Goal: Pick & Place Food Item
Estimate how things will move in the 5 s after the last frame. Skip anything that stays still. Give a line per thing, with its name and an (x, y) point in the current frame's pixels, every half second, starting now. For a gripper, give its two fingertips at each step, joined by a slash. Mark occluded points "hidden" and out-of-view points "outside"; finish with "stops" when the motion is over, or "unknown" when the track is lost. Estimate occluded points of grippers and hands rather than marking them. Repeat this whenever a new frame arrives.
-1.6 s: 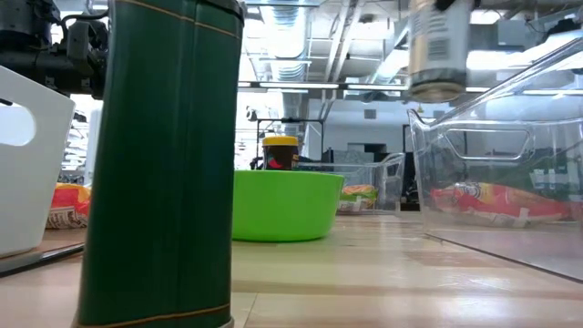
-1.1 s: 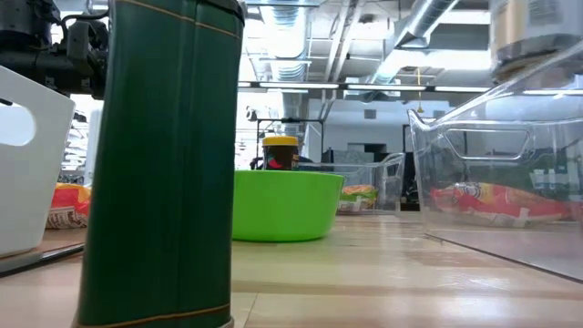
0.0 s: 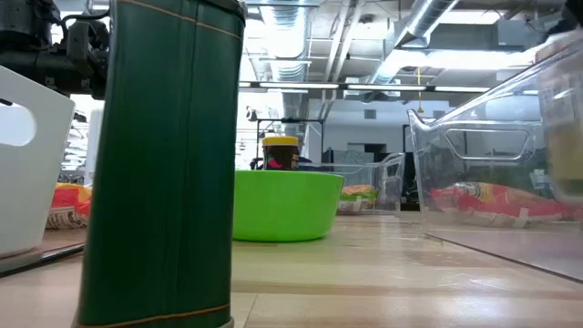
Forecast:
seasoning jar with white label: (576, 118) (571, 137) (566, 156) (560, 157) stops
robot's right gripper: outside/(580, 92) (570, 113)/outside (552, 129)/(579, 131) (549, 127)/(574, 132) (550, 127)/(573, 131) (550, 127)/(574, 131) (547, 113)/(570, 122) (523, 62)/(540, 80) (408, 23)/(430, 36) (371, 33)/(388, 36) (368, 66)/(387, 67)

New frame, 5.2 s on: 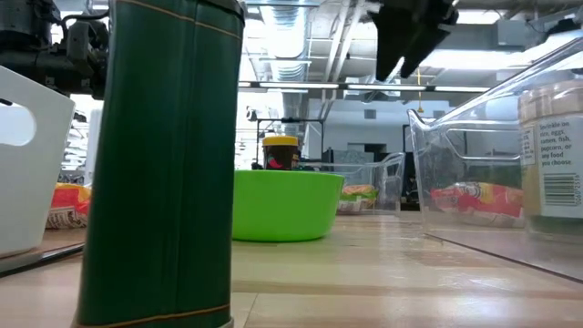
robot's right gripper: (382, 82)/(403, 80) (386, 91)/(400, 87) (350, 85)/(356, 94) (372, 98)/(379, 104) (384, 118)/(390, 121) (436, 144)/(451, 146) (455, 166)/(470, 163) (447, 178)/(462, 176) (450, 182)/(466, 180) (453, 198)/(469, 192) (457, 197)/(467, 194)

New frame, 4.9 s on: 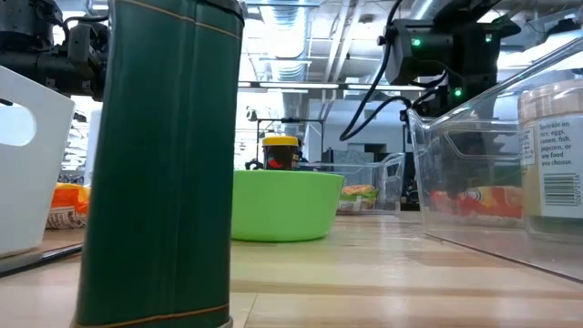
red ramen packet: (495, 206) (489, 202) (483, 198) (476, 182) (451, 139) (410, 100) (375, 104) (363, 136) (364, 150) (366, 158) (367, 165)
robot's right gripper: (456, 197)/(468, 193) (460, 196)/(463, 194) (452, 187)/(452, 187) (450, 158)/(450, 158) (439, 116)/(439, 116) (398, 77)/(398, 77) (363, 88)/(363, 88) (354, 117)/(354, 117) (357, 140)/(357, 140) (357, 140)/(357, 140) (360, 152)/(360, 152)

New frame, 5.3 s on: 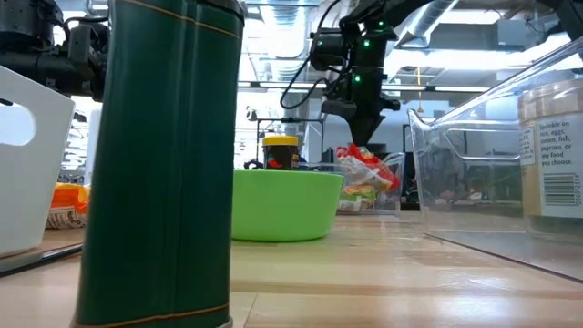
robot's right gripper: (359, 152)/(360, 152) (359, 152)/(365, 150) (356, 129)/(362, 128) (349, 94)/(349, 94) (346, 88)/(346, 88) (286, 16)/(286, 17) (271, 32)/(271, 34) (300, 72)/(300, 74) (354, 54)/(354, 56) (371, 54)/(370, 55) (368, 60)/(368, 62)

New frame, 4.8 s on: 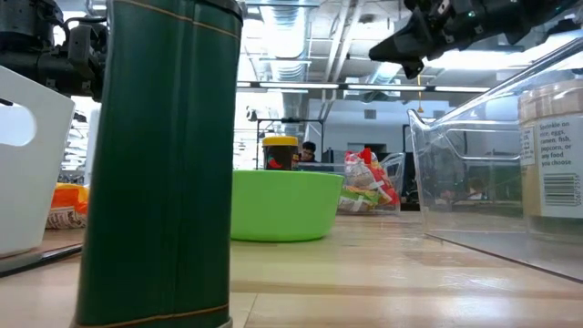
robot's left gripper: (170, 79)/(169, 79) (170, 73)/(170, 73) (156, 36)/(156, 35) (169, 71)/(169, 71) (177, 113)/(177, 113) (170, 146)/(170, 146) (165, 171)/(165, 171) (168, 172)/(162, 170) (178, 166)/(166, 162) (187, 184)/(176, 183) (206, 193)/(197, 194)
robot's right gripper: (369, 56)/(369, 58) (363, 75)/(362, 76) (354, 64)/(354, 66) (354, 64)/(354, 66) (354, 66)/(354, 67) stops

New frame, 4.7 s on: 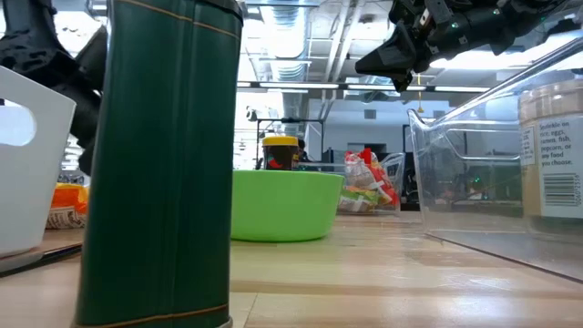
robot's left gripper: (201, 189)/(191, 189) (207, 192)/(197, 192) (212, 186)/(202, 185) (213, 186)/(202, 185) (216, 188)/(207, 187) (215, 202)/(205, 204) (217, 198)/(209, 200) (216, 198)/(209, 200) (220, 194)/(214, 195) (238, 115)/(234, 106) (232, 66)/(228, 52)

